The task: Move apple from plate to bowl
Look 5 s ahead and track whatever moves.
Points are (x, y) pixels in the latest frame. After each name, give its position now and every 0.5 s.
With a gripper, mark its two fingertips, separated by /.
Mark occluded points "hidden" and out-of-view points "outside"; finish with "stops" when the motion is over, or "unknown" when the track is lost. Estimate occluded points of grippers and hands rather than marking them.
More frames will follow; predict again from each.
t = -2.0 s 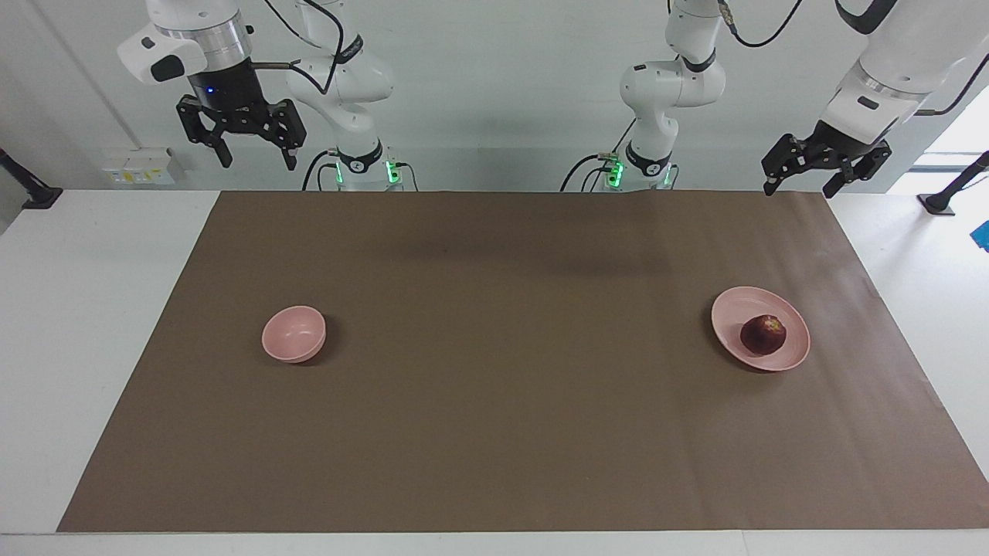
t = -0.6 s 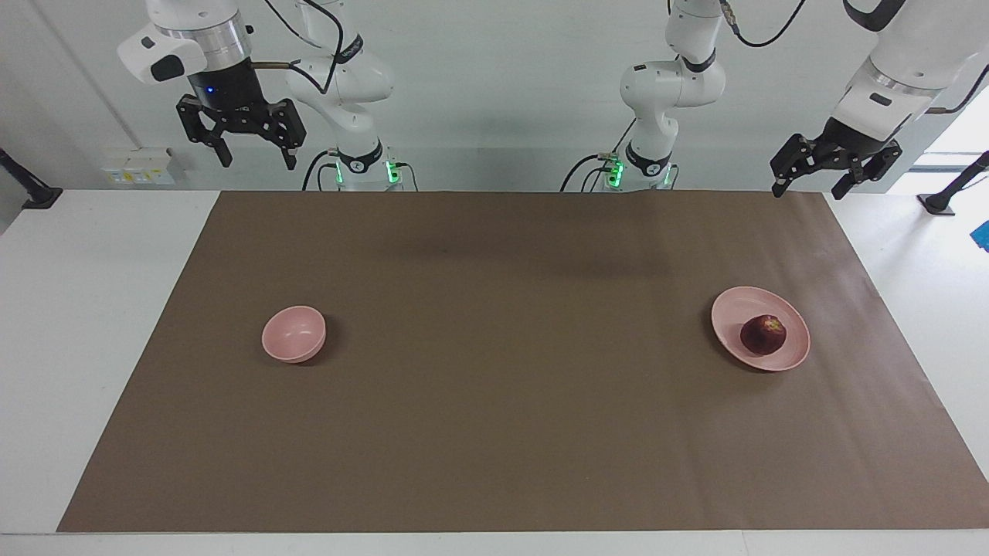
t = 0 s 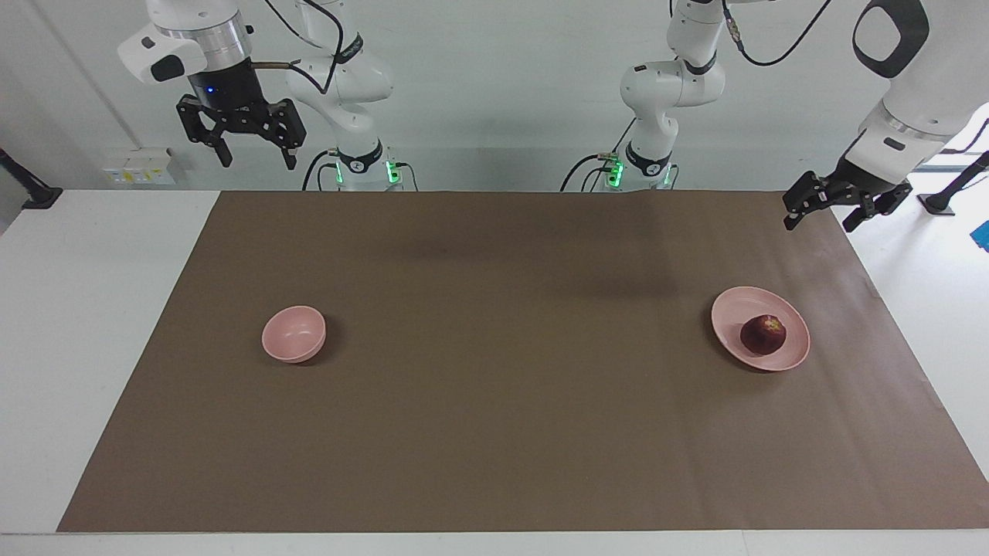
dark red apple: (763, 335) (763, 335) (763, 335) (763, 335) (763, 335) (764, 335) (764, 334) (765, 334) (766, 331) (779, 327) (806, 309)
robot's left gripper: (804, 254)/(857, 255) (797, 313)/(847, 313) (774, 343)/(820, 342) (761, 348)/(804, 348) (752, 348)/(794, 347) (750, 347)/(782, 346) (751, 347)/(780, 346) (747, 344)/(786, 343) (742, 337)/(779, 335) (755, 334)/(788, 333) (788, 313)/(825, 312)

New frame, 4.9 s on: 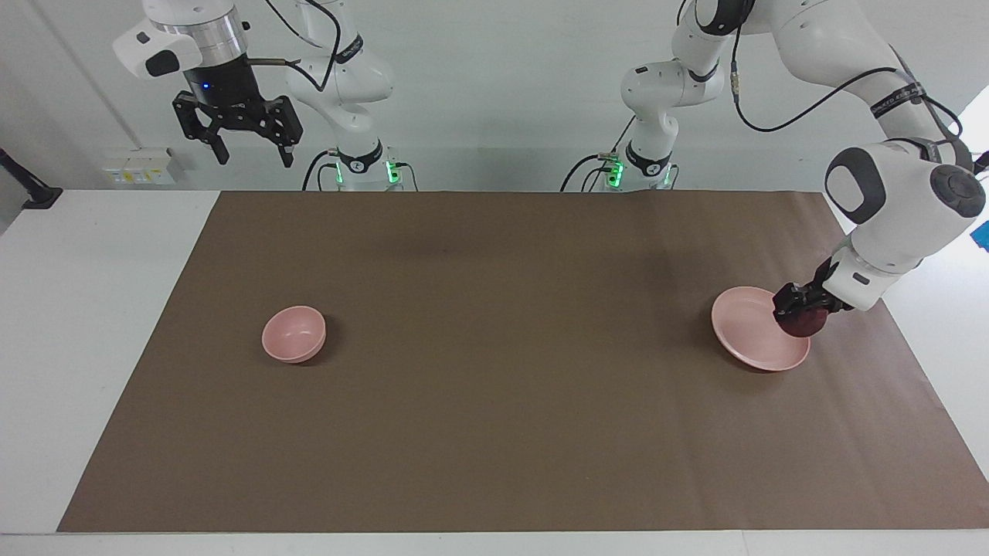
dark red apple: (800, 317) (820, 289) (774, 267) (747, 250) (751, 246) (715, 225) (679, 215) (620, 217) (514, 210) (481, 197) (454, 185)
robot's left gripper: (780, 318)/(816, 317) (794, 291)/(833, 291) (747, 269)/(782, 271) (726, 248)/(761, 250) (723, 239)/(758, 241) (692, 223)/(720, 220) (621, 219)/(644, 214) (538, 215)/(559, 212) (498, 210)/(515, 206) (456, 192)/(473, 190) (439, 184)/(456, 182)
robot's right gripper: (228, 160)/(288, 162) (267, 172)/(318, 165) (319, 195)/(355, 191) (348, 201)/(372, 205) (351, 201)/(375, 204) (351, 212)/(379, 204) (363, 218)/(390, 188) (371, 216)/(396, 179) (366, 214)/(386, 172) (386, 203)/(404, 160) (409, 193)/(425, 149)

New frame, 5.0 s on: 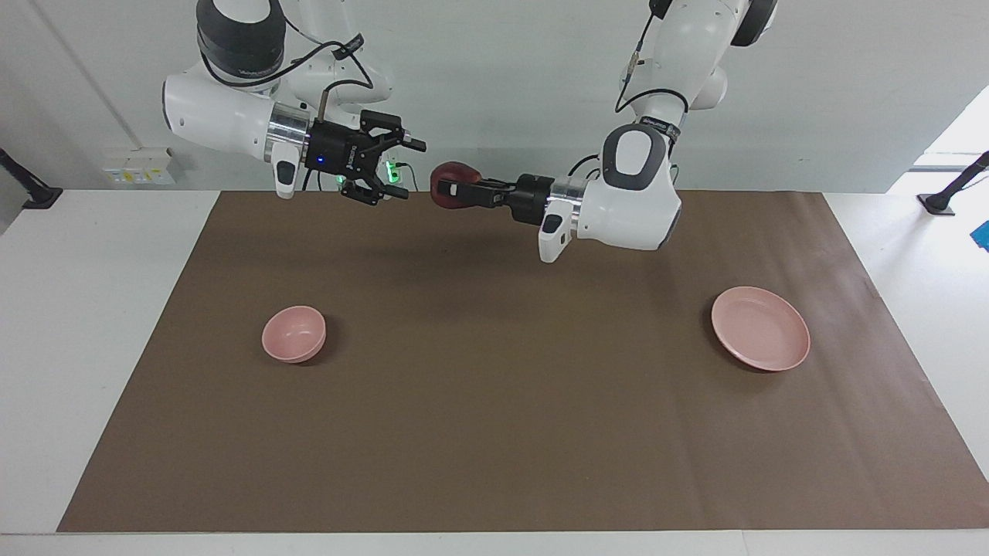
dark red apple: (454, 185) (448, 180) (433, 175) (430, 175) (428, 176) (427, 176) (428, 176) (405, 190) (376, 208) (347, 232) (300, 280)
robot's left gripper: (438, 184)/(455, 182) (422, 171)/(441, 170) (415, 173)/(433, 171) (413, 172)/(430, 169) (411, 173)/(429, 170) (410, 174)/(427, 170) (410, 177)/(431, 170) (456, 213)/(476, 203) (504, 248)/(529, 237) (555, 278)/(586, 267) (600, 285)/(638, 275)
robot's right gripper: (409, 193)/(425, 149) (421, 204)/(441, 162) (426, 203)/(445, 161) (426, 200)/(446, 159) (427, 199)/(445, 164) (426, 200)/(443, 164) (426, 200)/(444, 165) (420, 203)/(439, 169) (359, 232)/(387, 206) (299, 275)/(337, 257) (262, 315)/(304, 298)

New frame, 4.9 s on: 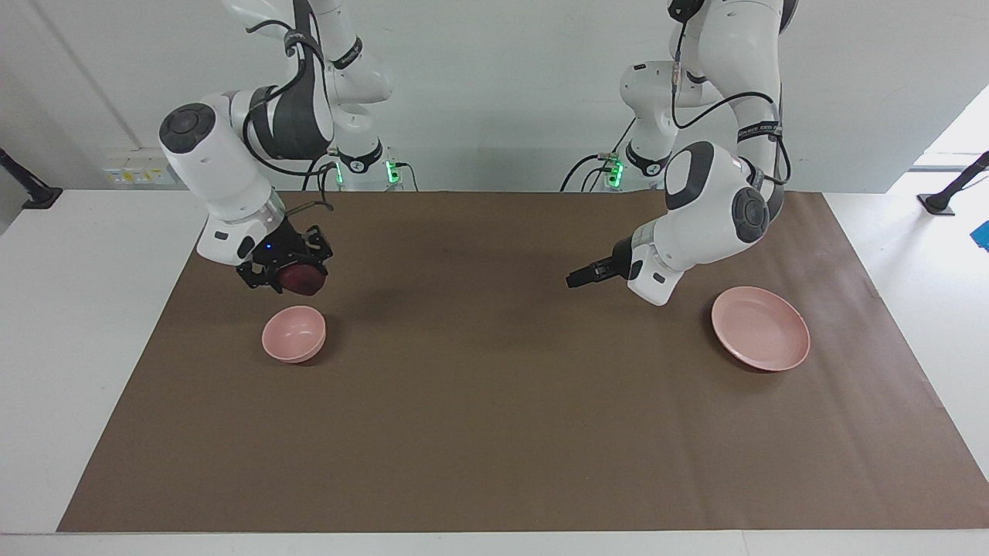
dark red apple: (301, 275) (289, 309) (284, 331) (287, 334) (287, 334) (286, 335) (286, 336) (286, 338) (286, 338) (287, 337) (295, 332)
robot's left gripper: (594, 287)/(630, 276) (637, 266)/(684, 270) (685, 257)/(734, 266) (732, 230)/(782, 241) (756, 204)/(810, 218) (764, 202)/(815, 204) (768, 197)/(819, 197) (775, 191)/(825, 191) stops
robot's right gripper: (264, 311)/(307, 294) (259, 332)/(298, 313) (263, 345)/(299, 325) (268, 347)/(303, 327) (267, 347)/(302, 328) (265, 348)/(300, 329) (265, 348)/(300, 329) (263, 348)/(303, 327) (262, 349)/(303, 327) (259, 336)/(303, 316) (245, 300)/(298, 285)

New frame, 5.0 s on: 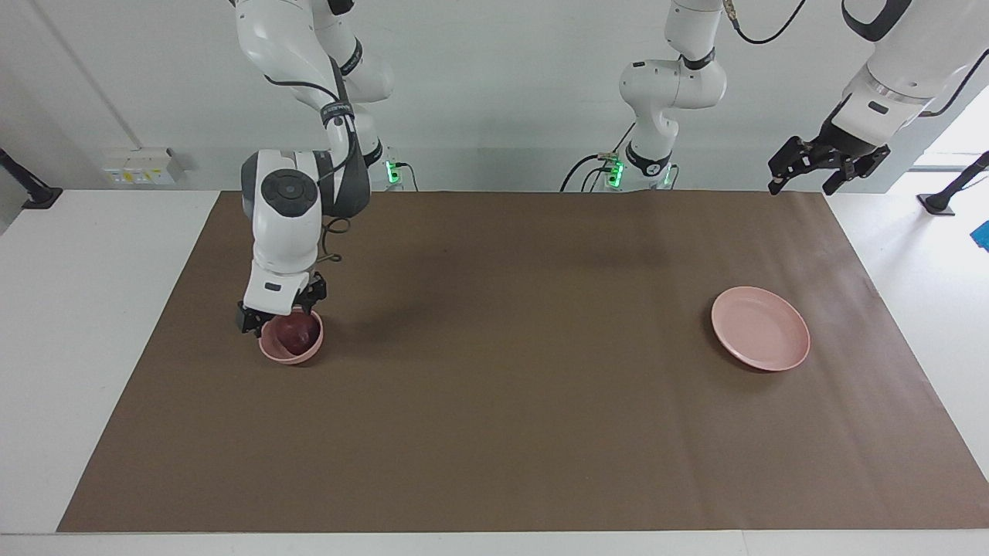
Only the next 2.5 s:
robot's right gripper: (245, 299)/(298, 284) (238, 219)/(296, 217) (211, 153)/(268, 157) stops

